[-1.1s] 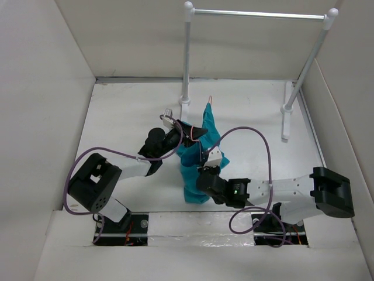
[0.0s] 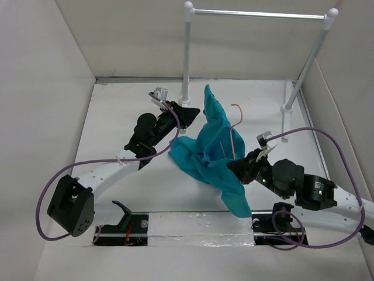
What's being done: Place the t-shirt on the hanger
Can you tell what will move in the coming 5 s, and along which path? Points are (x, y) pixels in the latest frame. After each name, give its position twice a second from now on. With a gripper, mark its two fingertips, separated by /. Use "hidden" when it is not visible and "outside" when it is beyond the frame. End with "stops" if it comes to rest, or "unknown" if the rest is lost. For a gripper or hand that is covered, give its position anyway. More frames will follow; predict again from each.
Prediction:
teal t-shirt: (213, 154) (214, 155) (215, 157) (215, 156) (215, 155) (214, 149) (221, 144) (232, 124) (254, 106) (273, 98) (273, 98)
pink wire hanger: (227, 136) (228, 137) (228, 138) (230, 137) (230, 136) (232, 129) (242, 116) (257, 90) (285, 63) (292, 51) (295, 54)
robot's left gripper: (196, 109)/(199, 109) (203, 109)/(209, 114) (203, 96)/(208, 99) (205, 98)/(210, 102) (205, 92)/(206, 93) (184, 67)/(186, 67) (181, 78)/(187, 78) (184, 110)/(193, 111) (183, 149)/(190, 153) (186, 155)/(194, 160) (186, 155)/(194, 159)
robot's right gripper: (227, 162)/(227, 162) (230, 164)/(230, 164) (230, 165)/(230, 165) (231, 164)/(231, 164) (231, 164)/(231, 164) (232, 166)/(232, 166) (246, 148)/(246, 148) (246, 118)/(246, 118) (280, 81)/(280, 81) (292, 64)/(292, 64) (290, 70)/(290, 70)

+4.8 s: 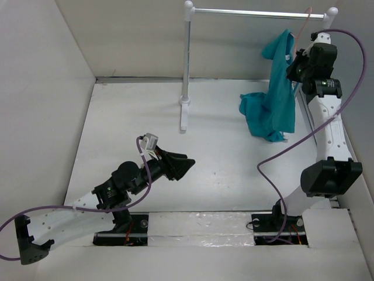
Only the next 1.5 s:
robot's left gripper: (187, 155)/(194, 160) (183, 154)/(191, 158) (171, 147)/(185, 150) (135, 125)/(151, 127)
robot's right gripper: (289, 68)/(289, 68) (286, 71)/(301, 76) (294, 69)/(315, 75) (312, 137)/(339, 129)

